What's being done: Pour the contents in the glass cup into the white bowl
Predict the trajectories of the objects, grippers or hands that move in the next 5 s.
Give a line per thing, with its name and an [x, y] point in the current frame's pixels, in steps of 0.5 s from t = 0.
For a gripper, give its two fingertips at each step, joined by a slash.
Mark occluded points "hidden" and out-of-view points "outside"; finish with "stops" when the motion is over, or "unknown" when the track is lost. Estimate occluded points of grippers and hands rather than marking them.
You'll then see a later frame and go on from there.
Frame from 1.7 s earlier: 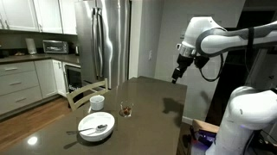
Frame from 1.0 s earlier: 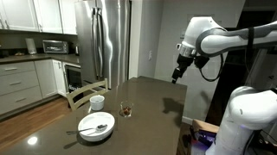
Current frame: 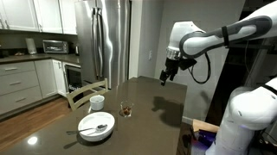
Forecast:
gripper: [171, 80]/[164, 85] [163, 84]/[152, 87] [158, 86]/[145, 86] [150, 93]/[136, 90] [145, 96]/[132, 93] [141, 96]/[129, 90] [139, 99]/[127, 93] [137, 104]/[127, 98] [137, 105]/[127, 99] [135, 108]/[125, 102] [133, 111]/[124, 106]

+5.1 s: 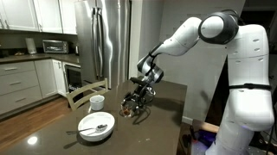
clear glass cup: [126, 109] [126, 109] [126, 109] [125, 106] [122, 101] [117, 98] [111, 98] [107, 98] [105, 97] [101, 100] [99, 101]
mixed nuts and dried fruit: [126, 112] [126, 112] [126, 111] [124, 109] [121, 103] [116, 101] [110, 100] [106, 100] [104, 98] [100, 102] [98, 101]
gripper: [134, 112]/[124, 106] [130, 112]/[122, 108] [128, 112]/[121, 108] [127, 110]/[120, 106] [125, 105]/[117, 100] [120, 103]/[111, 97] [112, 107]/[103, 99] [109, 105]/[100, 98] [108, 104]/[99, 96] [104, 109]/[94, 100] [102, 108]/[92, 100]

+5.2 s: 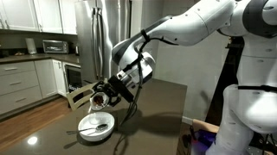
clear glass cup: [99, 101] [99, 102] [99, 105] [99, 104] [95, 103] [94, 102] [94, 101] [94, 99] [94, 96] [95, 91] [97, 86]
mixed nuts and dried fruit: [98, 100] [98, 101] [98, 104] [97, 103] [94, 102] [94, 101] [93, 101] [93, 99] [93, 96] [95, 91] [96, 86]
gripper: [102, 107]/[92, 98] [101, 107]/[92, 98] [100, 112]/[90, 103] [99, 109]/[90, 101] [95, 107]/[86, 99] [93, 107]/[84, 99] [94, 104]/[86, 97] [94, 103]/[86, 94] [94, 99]/[86, 91] [94, 96]/[86, 87] [95, 92]/[88, 83]

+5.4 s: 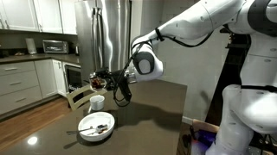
clear glass cup: [98, 83] [97, 85] [97, 87] [94, 86] [93, 85] [93, 87] [93, 89] [93, 88] [91, 85] [91, 84] [89, 82]
mixed nuts and dried fruit: [97, 83] [97, 85] [97, 88] [94, 87] [93, 89] [94, 96] [100, 124] [101, 127] stops
gripper: [97, 87]/[90, 78] [99, 88]/[92, 79] [96, 92]/[89, 83] [93, 91]/[86, 81] [91, 91]/[85, 81] [91, 93]/[86, 83] [92, 97]/[86, 89] [92, 95]/[87, 87] [90, 91]/[86, 83] [89, 90]/[85, 82] [88, 88]/[84, 80]

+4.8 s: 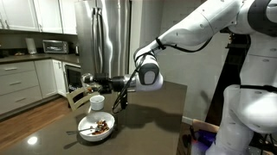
clear glass cup: [90, 83] [89, 80] [89, 80] [90, 81] [91, 81] [91, 81] [94, 83] [99, 85] [103, 85] [106, 86] [108, 87]
gripper: [89, 90]/[85, 81] [87, 85]/[83, 76] [87, 86]/[84, 77] [89, 86]/[85, 78] [90, 88]/[86, 80] [90, 87]/[87, 79] [94, 89]/[90, 82] [99, 91]/[95, 84] [103, 91]/[98, 84] [106, 91]/[100, 84] [108, 92]/[101, 84]

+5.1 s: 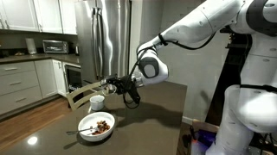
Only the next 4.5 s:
clear glass cup: [108, 87] [110, 91] [111, 94] [113, 94] [115, 97] [116, 102] [116, 102] [116, 102] [117, 99] [116, 98]
gripper: [108, 92]/[102, 85] [111, 95]/[103, 88] [112, 98]/[104, 90] [115, 96]/[107, 89] [117, 101]/[108, 94] [118, 107]/[110, 99] [117, 108]/[109, 100] [118, 108]/[110, 100] [118, 104]/[110, 95] [116, 104]/[109, 95]

